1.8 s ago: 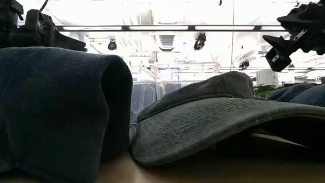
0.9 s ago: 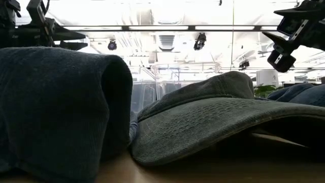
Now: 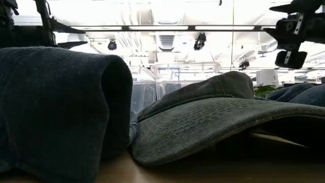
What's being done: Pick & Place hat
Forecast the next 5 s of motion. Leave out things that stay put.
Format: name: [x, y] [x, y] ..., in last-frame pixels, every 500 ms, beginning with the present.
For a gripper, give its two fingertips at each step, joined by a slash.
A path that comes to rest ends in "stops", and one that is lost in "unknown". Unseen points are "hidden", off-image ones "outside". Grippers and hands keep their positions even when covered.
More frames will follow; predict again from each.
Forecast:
navy blue visor hat: [307, 106] [307, 106] [307, 106] [307, 106] [307, 106] [307, 106] [307, 106] [306, 104] [303, 96] [274, 58] [226, 5]
robot's left gripper: [87, 47]/[86, 39] [86, 59]/[87, 52] [86, 65]/[87, 57] [87, 77]/[89, 69] [86, 80]/[89, 73] [86, 79]/[89, 72] [87, 79]/[89, 71] [87, 78]/[89, 71] [87, 78]/[89, 71] [87, 78]/[89, 71] [93, 55]/[93, 47]
robot's right gripper: [270, 12]/[266, 30] [315, 35]/[316, 50] outside outside outside outside outside outside/[323, 84] [316, 76]/[305, 70] [287, 15]/[287, 16] outside

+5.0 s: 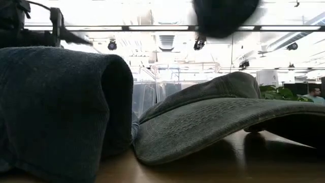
navy blue visor hat: [226, 5] [208, 5] [190, 5] [173, 5] [168, 6] [163, 7] [159, 11] [155, 17] [166, 21] [178, 33] [187, 58]
robot's left gripper: [93, 55]/[93, 47] [103, 30]/[103, 22] [141, 12]/[143, 5] outside outside [149, 3]/outside [168, 10]/[170, 7] [162, 10]/[164, 7] outside outside [131, 11]/[134, 10]
robot's right gripper: outside outside outside outside outside outside outside outside [194, 0]/[195, 1] [204, 16]/[204, 16] [207, 41]/[207, 41]

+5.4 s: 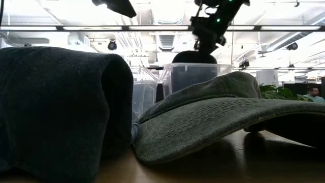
navy blue visor hat: [193, 79] [197, 82] [204, 81] stops
robot's left gripper: [133, 16]/[136, 15] [134, 18]/[137, 18] [141, 21]/[144, 19] [152, 26]/[154, 19] [150, 18]/[149, 9] [146, 10]/outside [144, 20]/[144, 11] [143, 40]/[144, 32] [143, 41]/[144, 33] [143, 41]/[144, 33] [146, 34]/[147, 25]
robot's right gripper: [197, 62]/[197, 62] [200, 68]/[200, 68] [212, 70]/[208, 68] [228, 54]/[219, 51] [323, 17]/[301, 32] outside outside outside outside outside outside

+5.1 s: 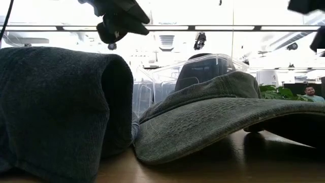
dark blue baseball cap: hidden [253, 37] [208, 12] hidden hidden [235, 23] [220, 12] [204, 1] [183, 0] [182, 3] [182, 8]
robot's left gripper: [148, 30]/[150, 20] outside outside outside outside outside [171, 2]/outside [155, 12]/[156, 1] [152, 3]/outside outside [220, 14]/outside

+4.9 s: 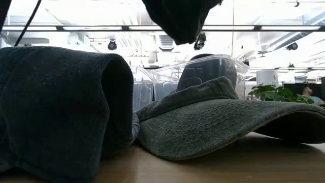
dark blue baseball cap: [182, 6] [184, 17] [182, 18] [170, 13] [172, 9] [188, 7] [186, 4] [187, 20] [190, 41] [192, 60] [196, 61]
robot's left gripper: outside outside [183, 14]/[187, 4] [195, 16]/[199, 7] [169, 6]/outside outside outside outside outside outside [161, 42]/[164, 41]
robot's right gripper: outside outside outside outside outside outside outside outside [210, 16]/[210, 16] [213, 37]/[213, 37] [219, 33]/[219, 34]

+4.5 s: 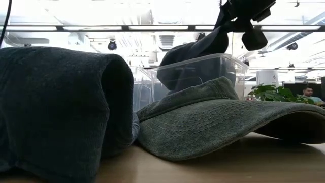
navy blue visor hat: [206, 82] [211, 82] [215, 82] [217, 82] [219, 82] [221, 82] [223, 82] [226, 82] [229, 83] [233, 83] [238, 84]
dark blue baseball cap: [192, 60] [196, 61] [199, 61] [201, 62] [203, 63] [205, 63] [206, 63] [207, 63] [209, 64] [211, 67] [213, 69]
clear plastic bin: [200, 87] [203, 87] [206, 87] [207, 87] [208, 87] [210, 87] [211, 86] [212, 85] [214, 85] [218, 84] [222, 83]
robot's left gripper: outside [161, 42]/[164, 41] [195, 59]/[197, 57] [202, 67]/[204, 65] [198, 43]/[200, 41] [186, 53]/[188, 52] [186, 68]/[187, 67] [190, 77]/[192, 75] [190, 77]/[191, 73] [182, 57]/[184, 55] [158, 36]/[159, 33]
robot's right gripper: [213, 37]/[213, 37] [219, 33]/[219, 34] [218, 36]/[219, 38] [224, 32]/[234, 40] [237, 30]/[245, 36] [240, 47]/[236, 43] [246, 36]/[240, 32] [249, 53]/[240, 49] [227, 42]/[224, 41] [220, 62]/[217, 64] [231, 27]/[228, 31]

